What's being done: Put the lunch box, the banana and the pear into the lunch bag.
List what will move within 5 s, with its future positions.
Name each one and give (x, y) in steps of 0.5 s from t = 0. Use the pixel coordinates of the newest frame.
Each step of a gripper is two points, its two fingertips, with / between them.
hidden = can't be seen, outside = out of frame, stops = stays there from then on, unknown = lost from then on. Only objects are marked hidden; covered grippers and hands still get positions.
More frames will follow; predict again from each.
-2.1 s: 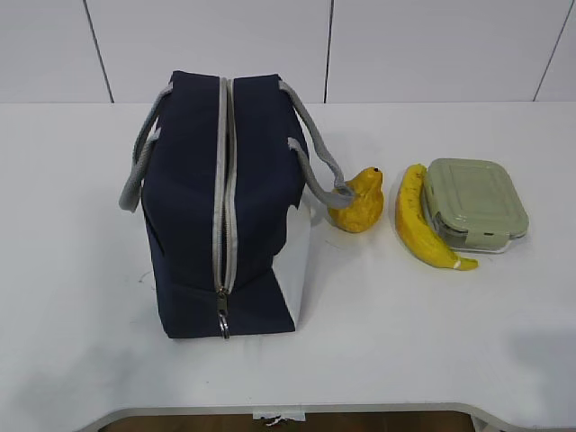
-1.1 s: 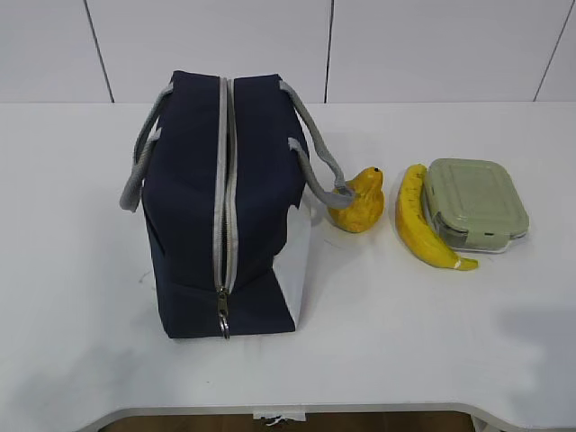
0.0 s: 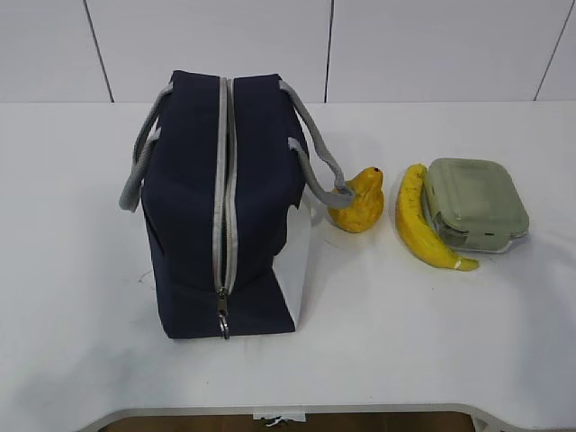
green-lidded lunch box: (475, 203) (475, 203) (475, 203) (475, 203) (475, 203) (475, 203) (475, 203) (471, 203) (467, 203) (465, 204) (482, 189)
robot's right gripper: outside outside outside (574, 182)/outside (526, 179)/(547, 208) (497, 190)/(516, 218) (486, 183)/(503, 211) (484, 185)/(500, 210) (486, 193)/(499, 213) (487, 195)/(498, 212) (500, 182)/(514, 200)

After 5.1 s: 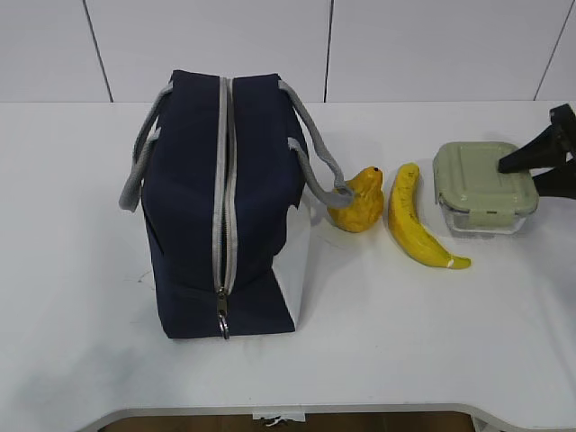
navy lunch bag: (225, 205) (225, 205) (225, 205) (225, 205) (225, 205) (224, 204) (228, 203) (231, 206) (233, 211) (236, 215) (234, 219)
green-lidded lunch box: (485, 186) (508, 116) (453, 70) (355, 55) (300, 56) (278, 42) (267, 77) (257, 123) (247, 160) (236, 197) (231, 208)
robot's left gripper: outside outside outside (34, 133)/(64, 104) (147, 154)/(184, 134) (177, 155)/(178, 154) (176, 155)/(178, 154) (177, 156)/(178, 155) (183, 156)/(184, 156) (186, 162)/(187, 161) (167, 180)/(168, 180)
robot's right gripper: (504, 173)/(519, 192) (533, 96)/(547, 120) (476, 36)/(488, 65) (372, 32)/(384, 64) (320, 32)/(335, 66) (314, 10)/(327, 48) (288, 39)/(306, 69) (317, 118)/(337, 137) (244, 137)/(268, 154) (244, 180)/(266, 192) (246, 195)/(268, 206)

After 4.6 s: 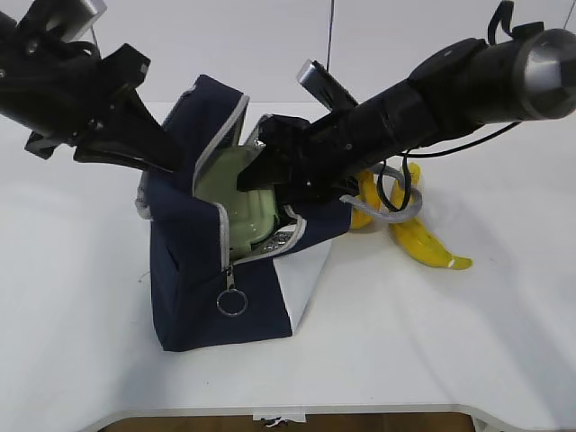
green-lidded lunch box: (235, 202) (231, 208) (228, 213) (227, 214) stops
robot's left gripper: (183, 166)/(184, 165) (166, 181)/(168, 180) (167, 183)/(168, 182) (167, 183)/(168, 182) (165, 185)/(166, 184) (165, 186)/(166, 185) (163, 187)/(164, 187) (157, 193)/(158, 193) stops
robot's right gripper: (244, 182)/(266, 195) (247, 197)/(269, 208) (247, 203)/(268, 214) (245, 202)/(269, 216) (255, 194)/(285, 212) (253, 148)/(284, 163) (293, 109)/(329, 115) (392, 54)/(439, 49) (455, 127)/(503, 125) (408, 172)/(449, 176) (384, 173)/(422, 183)

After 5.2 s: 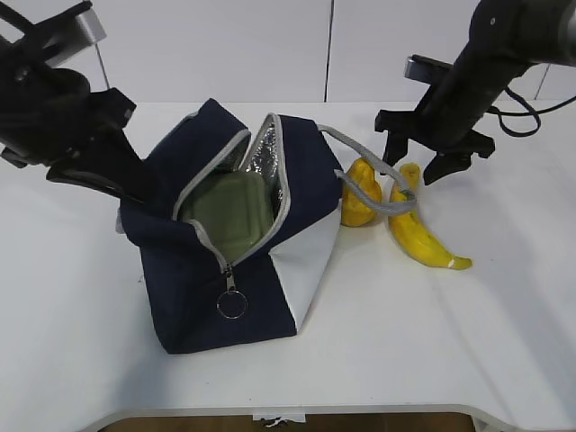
yellow banana: (414, 225) (419, 228) (435, 214) (429, 150) (316, 56) (256, 105) (234, 155) (250, 176) (249, 180) (235, 175) (230, 173)
robot's left gripper: (155, 196)/(157, 196) (155, 196)/(157, 196) (155, 197)/(156, 197) (155, 198)/(156, 198) (160, 193)/(161, 193) (163, 177)/(164, 176) (163, 163)/(164, 163) (165, 154)/(166, 153) (165, 153)/(166, 153) (165, 158)/(166, 157) (167, 168)/(169, 168)
robot's right gripper: (386, 172)/(424, 181) (385, 192)/(423, 200) (406, 204)/(425, 207) (412, 112)/(432, 114) outside (208, 73)/(227, 85) (204, 119)/(221, 131) (232, 158)/(249, 165) (223, 145)/(262, 161) (308, 85)/(353, 82) (391, 101)/(436, 95)

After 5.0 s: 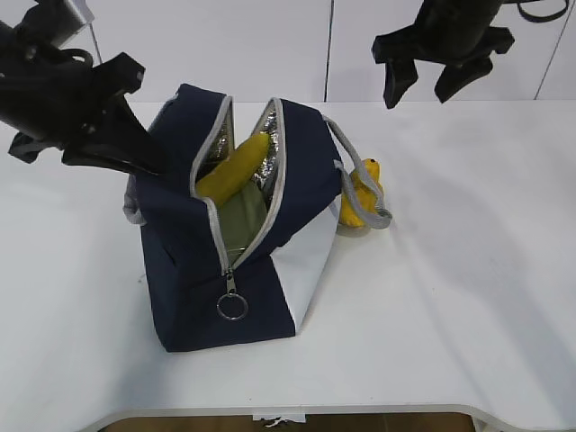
yellow pear: (359, 195) (359, 195) (359, 195) (359, 195) (359, 195) (378, 163) (352, 94) (281, 95) (253, 168) (271, 187) (273, 188)
robot's right gripper: (389, 106)/(434, 101) (358, 147)/(400, 148) (348, 163)/(389, 166) (352, 165)/(377, 167) (354, 165)/(372, 167) (374, 150)/(391, 150) (384, 52)/(403, 56) (276, 51)/(294, 59) (255, 126)/(274, 130) (270, 103)/(308, 107) (335, 155)/(373, 152)

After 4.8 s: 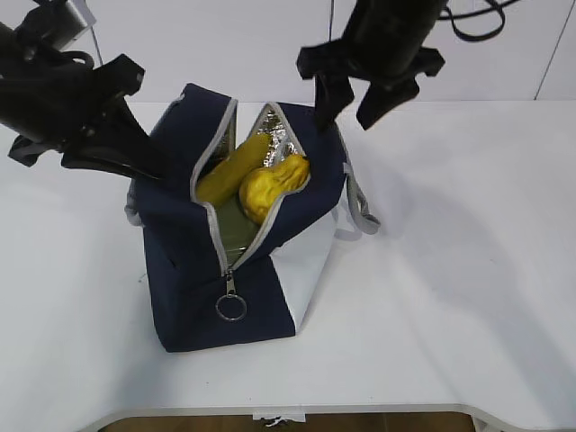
navy lunch bag: (234, 212) (235, 213) (235, 213) (289, 195) (327, 186) (321, 199) (324, 203) stops
yellow banana: (230, 173) (230, 173) (229, 172) (286, 147) (329, 128) hidden hidden hidden hidden hidden hidden
yellow pear: (271, 187) (276, 189) (283, 190) (322, 180) (353, 173) hidden hidden hidden hidden hidden hidden
robot's left gripper: (168, 173)/(169, 172) (167, 174)/(168, 173) (167, 174)/(169, 173) (229, 138)/(230, 137) (295, 127)/(296, 126) (293, 162)/(317, 136) (243, 138)/(265, 114) (120, 143)/(153, 138) (68, 114)/(106, 116) (70, 114)/(107, 116) (76, 115)/(114, 115)
robot's right gripper: (319, 125)/(357, 122) (327, 166)/(365, 166) (332, 174)/(338, 175) (359, 113)/(359, 113) (362, 109)/(362, 109) (323, 117)/(361, 119) (334, 62)/(378, 64) (384, 18)/(427, 16) (384, 133)/(419, 119) (419, 216)/(450, 192) (401, 261)/(437, 231)

